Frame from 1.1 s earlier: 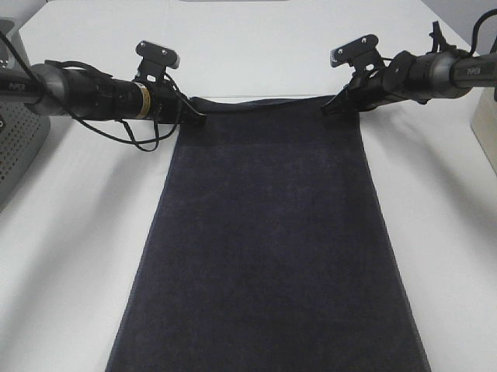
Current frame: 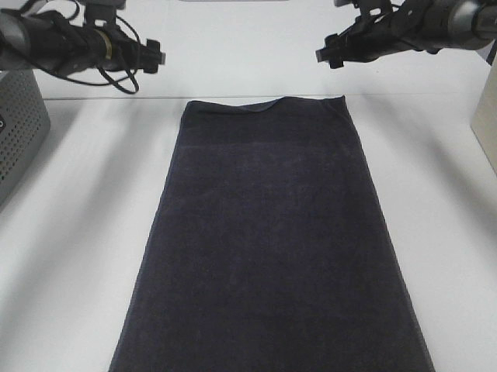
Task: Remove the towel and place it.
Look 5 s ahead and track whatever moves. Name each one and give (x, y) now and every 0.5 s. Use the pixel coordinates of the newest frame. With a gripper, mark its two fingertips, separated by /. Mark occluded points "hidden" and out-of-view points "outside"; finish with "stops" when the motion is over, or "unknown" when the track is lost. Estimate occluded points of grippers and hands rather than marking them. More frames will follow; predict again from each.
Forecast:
left gripper: (158, 70)/(164, 58) outside (74, 46)/(9, 43) outside outside outside outside outside outside outside outside
right gripper: (318, 57)/(333, 67) (325, 43)/(344, 36) (361, 44)/(405, 37) (390, 38)/(441, 33) outside outside outside outside outside outside outside

